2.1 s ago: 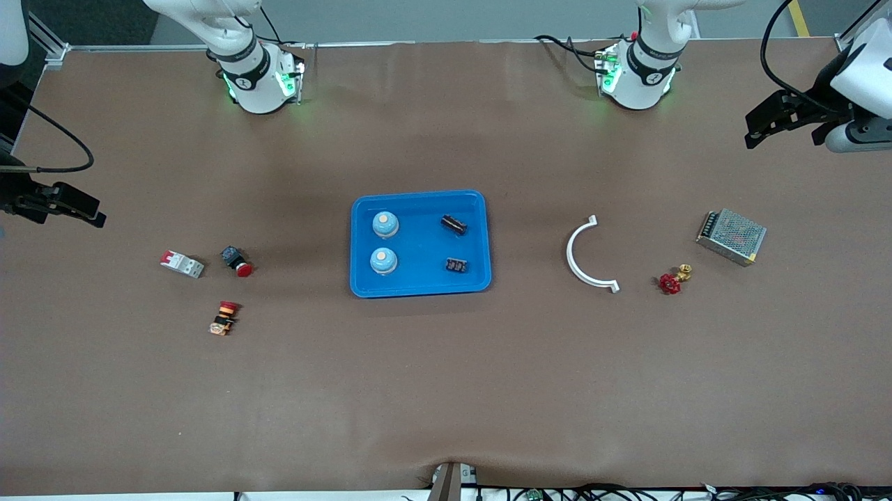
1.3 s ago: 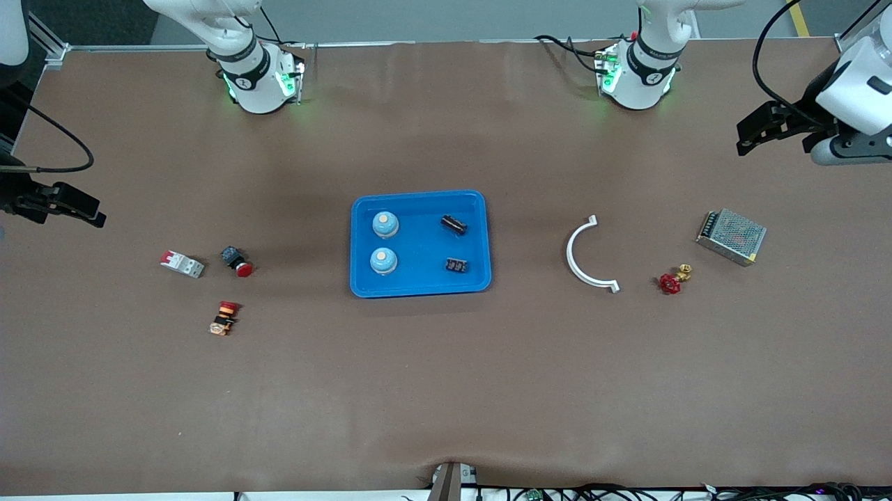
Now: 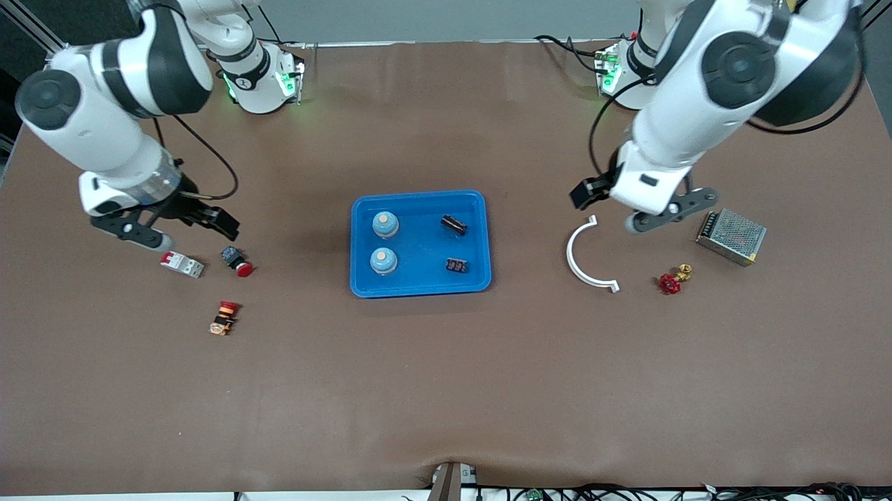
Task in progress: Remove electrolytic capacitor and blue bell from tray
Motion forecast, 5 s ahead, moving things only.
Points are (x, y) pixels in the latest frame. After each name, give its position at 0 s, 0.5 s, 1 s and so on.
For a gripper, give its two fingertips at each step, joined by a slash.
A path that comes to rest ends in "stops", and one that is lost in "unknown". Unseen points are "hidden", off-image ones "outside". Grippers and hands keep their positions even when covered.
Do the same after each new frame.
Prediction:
light blue bell: (385, 223) (385, 223) (385, 223) (385, 223) (385, 223) (385, 223) (385, 223) (385, 223) (384, 223) (359, 222) (286, 224)
robot's left gripper: (583, 206)/(628, 188) (501, 224)/(534, 197) (465, 233)/(485, 202) (446, 232)/(461, 201) (444, 237)/(458, 209) (446, 235)/(452, 221) (448, 241)/(453, 231) (481, 252)/(486, 241) (529, 255)/(535, 244) (580, 258)/(586, 247) (598, 257)/(604, 246)
robot's right gripper: (193, 223)/(233, 236) (258, 225)/(296, 238) (308, 226)/(343, 240) (324, 222)/(357, 237) (354, 224)/(384, 237) (358, 222)/(388, 236) (370, 213)/(399, 227) (370, 215)/(398, 229) (378, 221)/(397, 231) (362, 211)/(383, 223) (258, 222)/(286, 227)

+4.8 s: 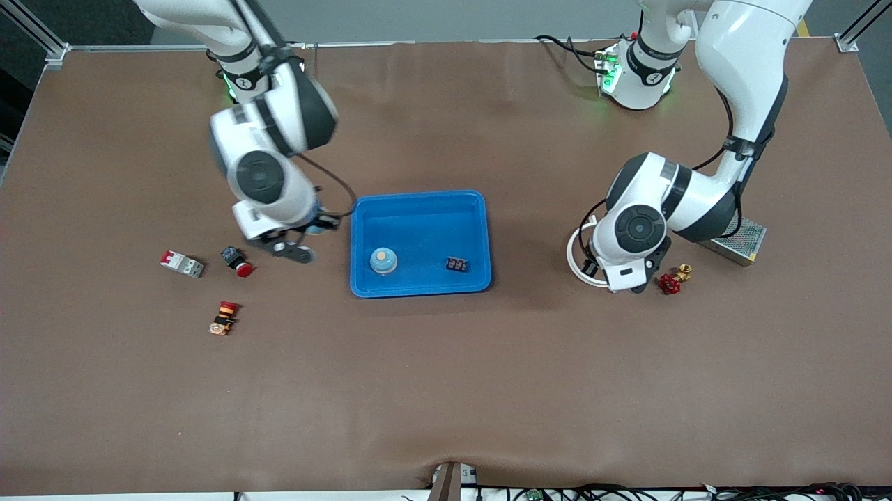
light blue bell: (319, 221) (227, 230) (198, 256) (171, 282) (143, 308) (154, 312) (164, 314) stops
robot's left gripper: (592, 257)/(598, 246) (604, 255)/(610, 245) (607, 255)/(613, 245) (602, 249)/(608, 240) (599, 264)/(613, 241) (580, 271)/(596, 238) (521, 267)/(531, 230) (470, 269)/(478, 233) (453, 277)/(460, 243) stops
robot's right gripper: (300, 215)/(326, 224) (209, 231)/(238, 231) (129, 262)/(158, 257) (128, 302)/(156, 296) (127, 313)/(153, 306) (147, 313)/(170, 308) (153, 318)/(176, 313) (155, 317)/(179, 312) (154, 317)/(185, 309) (151, 316)/(185, 308) (176, 309)/(211, 309)

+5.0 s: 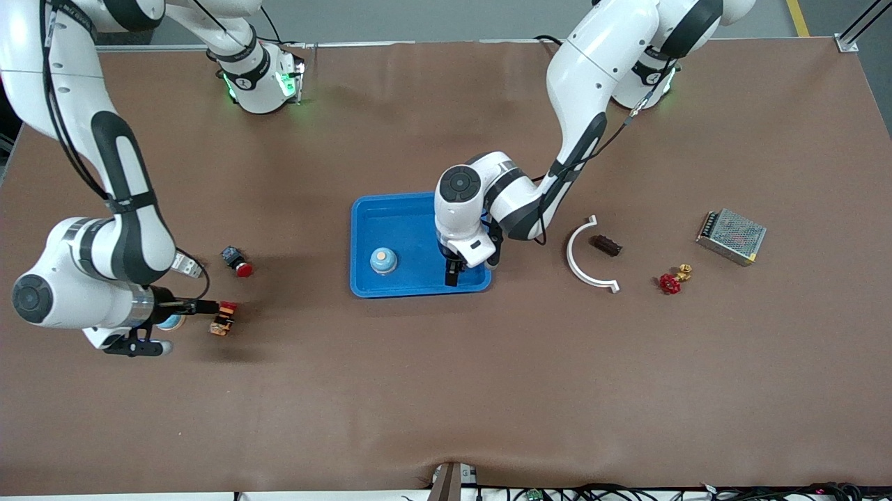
light blue bell: (383, 260) (383, 260) (383, 260) (383, 260) (383, 260) (383, 260) (383, 260) (382, 261) (375, 263) (364, 265) (310, 260)
robot's left gripper: (452, 281)/(456, 248) (452, 281)/(457, 248) (455, 275)/(458, 251) (458, 270)/(460, 258) (489, 270)/(492, 256) (546, 265)/(551, 250) (596, 252)/(603, 238) (638, 246)/(647, 233) (651, 241)/(661, 229) (662, 243)/(672, 231) (674, 246)/(686, 236)
robot's right gripper: (179, 308)/(214, 308) (227, 294)/(262, 303) (292, 276)/(325, 290) (349, 261)/(380, 276) (365, 257)/(396, 271) (366, 256)/(397, 270) (368, 255)/(398, 269) (372, 254)/(400, 267) (376, 257)/(397, 267) (354, 259)/(377, 272) (295, 260)/(321, 269)

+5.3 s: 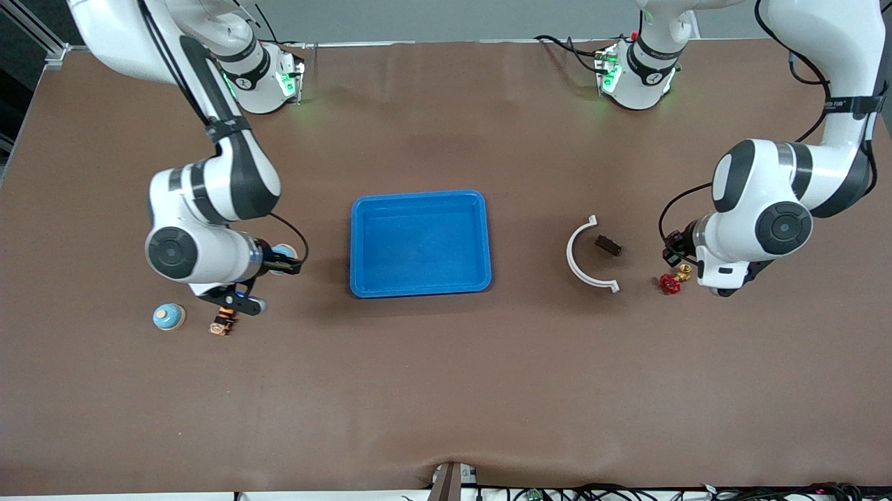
light blue bell: (283, 257) (233, 240) (197, 228) (181, 214) (182, 211) (185, 216) (189, 220) (192, 223) stops
robot's left gripper: (670, 248)/(681, 238) (659, 252)/(671, 243) (658, 253)/(670, 245) (658, 258)/(669, 250) (659, 261)/(670, 253) (655, 271)/(684, 252) (672, 286)/(702, 264) (693, 300)/(726, 275) (701, 305)/(737, 282) (712, 309)/(752, 288) (715, 302)/(759, 282)
robot's right gripper: (268, 254)/(294, 262) (218, 238)/(244, 242) (184, 227)/(208, 227) (172, 212)/(195, 212) (171, 210)/(195, 210) (178, 217)/(201, 217) (179, 222)/(202, 222) (181, 224)/(203, 224) (184, 224)/(206, 224) stops

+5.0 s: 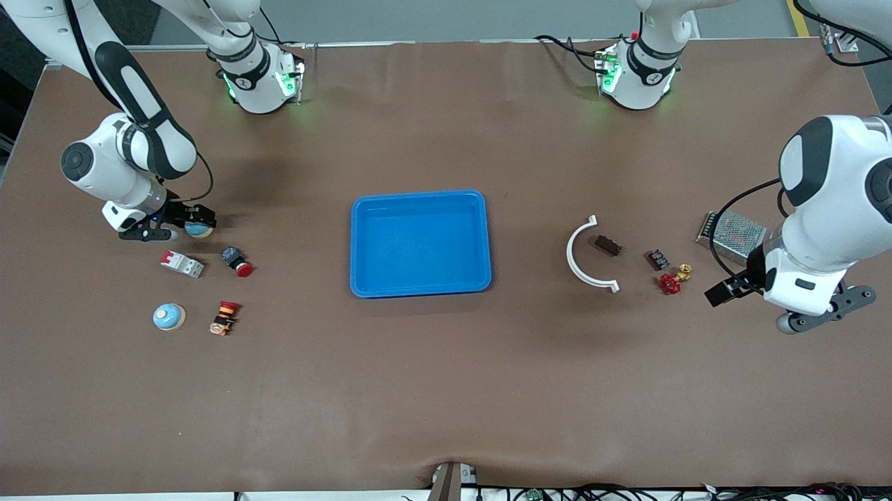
robot's left gripper: (714, 302)/(758, 283) (713, 298)/(759, 279) (715, 292)/(762, 273) (732, 271)/(786, 256) (756, 240)/(816, 231) (774, 192)/(837, 189) (756, 163)/(817, 163) (754, 153)/(814, 154) (749, 155)/(810, 153) (751, 156)/(811, 153) (757, 157)/(817, 153)
robot's right gripper: (184, 224)/(212, 224) (184, 221)/(215, 220) (169, 219)/(202, 216) (148, 242)/(187, 237) (155, 246)/(203, 247) (120, 267)/(170, 269) (68, 270)/(118, 275) (63, 266)/(115, 269) (74, 267)/(126, 269) stops

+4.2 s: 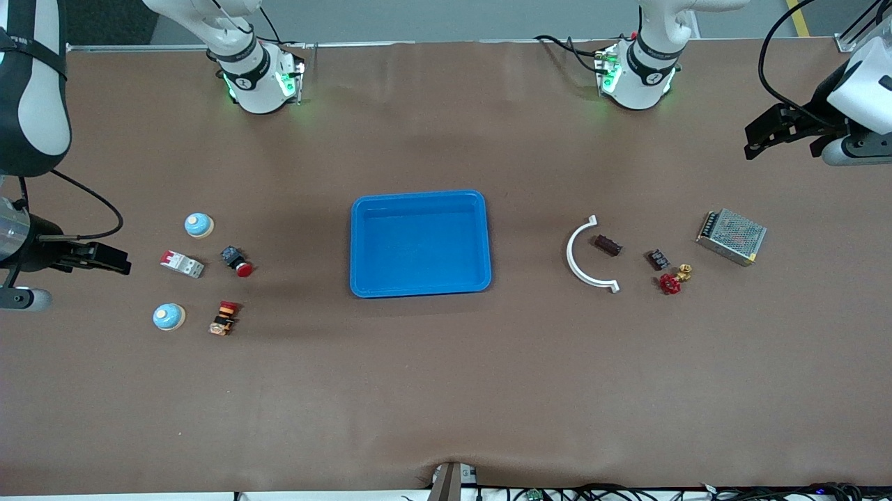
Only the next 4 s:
robot's left gripper: (748, 156)/(808, 153) (754, 157)/(814, 153) (758, 157)/(818, 153) (769, 158)/(829, 153) stops
robot's right gripper: (74, 267)/(127, 269) (75, 267)/(127, 269) (74, 267)/(125, 270) (51, 234)/(104, 237) (52, 214)/(105, 218) (64, 210)/(114, 213) (67, 213)/(117, 216) stops

